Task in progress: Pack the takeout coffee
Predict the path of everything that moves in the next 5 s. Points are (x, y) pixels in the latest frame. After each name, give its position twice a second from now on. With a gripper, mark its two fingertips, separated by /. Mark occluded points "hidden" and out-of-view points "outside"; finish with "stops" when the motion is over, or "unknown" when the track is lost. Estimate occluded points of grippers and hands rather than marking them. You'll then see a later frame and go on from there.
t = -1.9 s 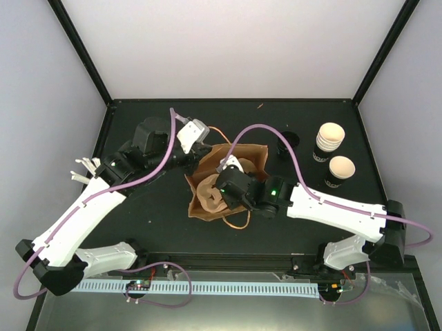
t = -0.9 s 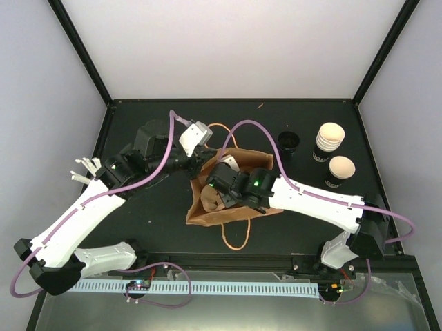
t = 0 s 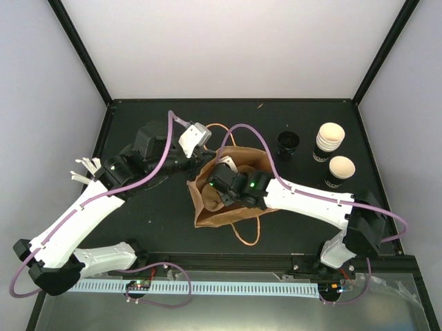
cardboard cup carrier: (228, 188) (229, 191) (230, 194) (230, 197) (230, 200) stops
left gripper: (216, 153)/(215, 156) (216, 155)/(214, 158) (214, 157)/(212, 160) (212, 158)/(210, 160) (210, 159)/(209, 161) stops
right gripper: (227, 200)/(230, 197) (228, 203)/(231, 200) (228, 206)/(232, 202) (228, 208)/(232, 205) (229, 210)/(233, 206) (230, 212)/(234, 208) (230, 213)/(234, 210) (230, 214)/(234, 210) (230, 214)/(235, 211) (228, 213)/(235, 208) (223, 212)/(234, 206)

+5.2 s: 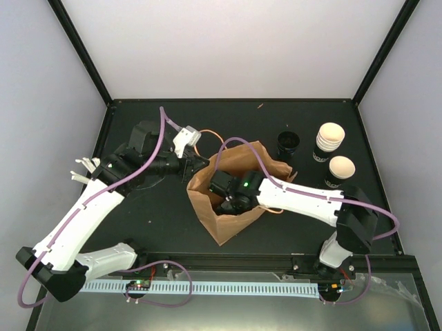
brown paper bag: (235, 190) (233, 190) (231, 191) (226, 186) (222, 178) (221, 177) (223, 189) (217, 206) (218, 216) (221, 218) (224, 193)
cardboard cup carrier: (230, 202) (230, 203) (230, 204) (228, 199) (222, 188) (215, 181) (216, 183) (219, 197) hidden hidden hidden
left gripper: (210, 161)/(209, 164) (210, 161)/(209, 164) (211, 161)/(209, 163) (208, 157)/(207, 160) (206, 150)/(204, 152) (205, 150)/(203, 153) (206, 164)/(204, 166) (209, 182)/(208, 185) (212, 205)/(211, 207) (212, 215)/(211, 218) (210, 183)/(209, 185)
right gripper: (220, 212)/(233, 205) (221, 202)/(233, 205) (221, 193)/(232, 205) (231, 175)/(241, 194) (247, 160)/(254, 184) (254, 163)/(259, 185) (259, 173)/(265, 190) (257, 190)/(268, 207) (255, 196)/(268, 215) (258, 189)/(268, 210) (265, 177)/(270, 194)

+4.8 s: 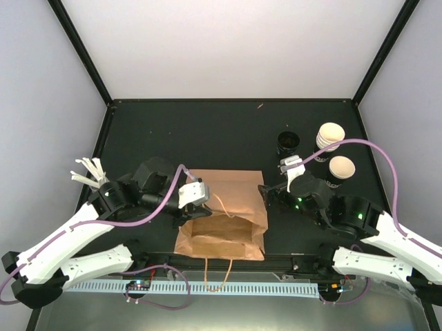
brown paper bag: (222, 215) (225, 168) (205, 148) (195, 139) stops
left gripper: (212, 212)/(211, 214) (208, 149)/(207, 152) (189, 117)/(187, 120) (167, 107)/(166, 111) (167, 105)/(166, 112) (170, 104)/(167, 114) (158, 114)/(154, 130) (170, 164)/(162, 181) (164, 176)/(159, 190) (168, 178)/(162, 192) (168, 180)/(163, 194)
right gripper: (259, 186)/(267, 206) (272, 166)/(274, 181) (276, 157)/(276, 178) (275, 158)/(276, 179) (273, 156)/(275, 177) (272, 154)/(273, 175) (274, 143)/(277, 163) (271, 147)/(289, 152) (275, 145)/(294, 152) (271, 143)/(289, 150) (270, 143)/(288, 150)

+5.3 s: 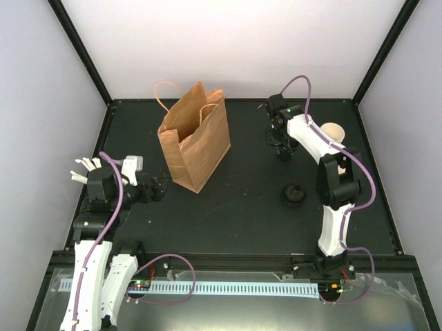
right gripper: (269, 143)/(288, 150) (269, 144)/(288, 150) (269, 144)/(288, 149) (269, 144)/(288, 149) (270, 147)/(289, 151) (271, 150)/(289, 153) (271, 151)/(289, 155) stops

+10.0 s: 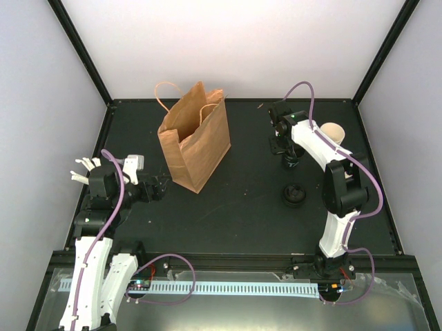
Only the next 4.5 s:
black coffee cup: (292, 155) (290, 155) (286, 156) (280, 157) stops
right gripper: (274, 152)/(291, 153) (274, 151)/(291, 152) (271, 151)/(287, 151) (263, 153)/(280, 151) (260, 151)/(275, 149) (253, 155)/(267, 151) (243, 180)/(254, 174) (234, 206)/(243, 199) (232, 210)/(241, 203) (231, 210)/(240, 203)

